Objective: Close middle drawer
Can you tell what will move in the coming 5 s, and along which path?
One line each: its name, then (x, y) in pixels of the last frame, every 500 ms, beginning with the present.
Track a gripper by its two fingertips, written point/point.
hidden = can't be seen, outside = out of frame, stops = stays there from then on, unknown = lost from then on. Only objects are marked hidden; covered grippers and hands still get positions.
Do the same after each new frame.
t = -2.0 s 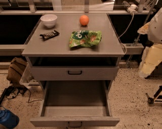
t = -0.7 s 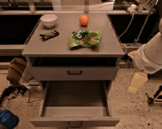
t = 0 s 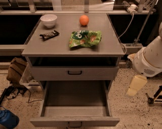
robot gripper with yellow fingers: (129, 96)/(128, 57) (123, 108)/(124, 69) (119, 113)/(121, 75) (116, 118)/(118, 81) (111, 128)/(113, 91) (107, 128)/(108, 98) (105, 128)/(106, 104) (105, 128)/(106, 111) (104, 128)/(106, 115) (103, 128)/(105, 117) (102, 128)/(105, 119)

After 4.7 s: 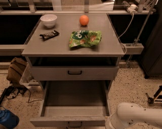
gray drawer with black handle: (75, 101) (75, 101) (75, 101) (75, 101) (75, 101) (76, 93) (76, 90) (76, 90) (76, 86) (76, 82) (76, 79)
robot gripper with yellow fingers: (103, 128)/(105, 117) (102, 128)/(105, 120) (101, 128)/(104, 122) (100, 128)/(102, 123) (98, 128)/(101, 123) (97, 128)/(99, 116) (97, 128)/(98, 112) (96, 128)/(98, 108) (95, 124)/(98, 102) (95, 118)/(98, 97) (94, 112)/(97, 92)

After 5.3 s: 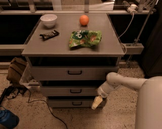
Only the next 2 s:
robot gripper with yellow fingers: (93, 108)/(96, 90) (94, 109)/(97, 90) (95, 110)/(100, 90) (106, 115)/(116, 92) (119, 119)/(135, 95)

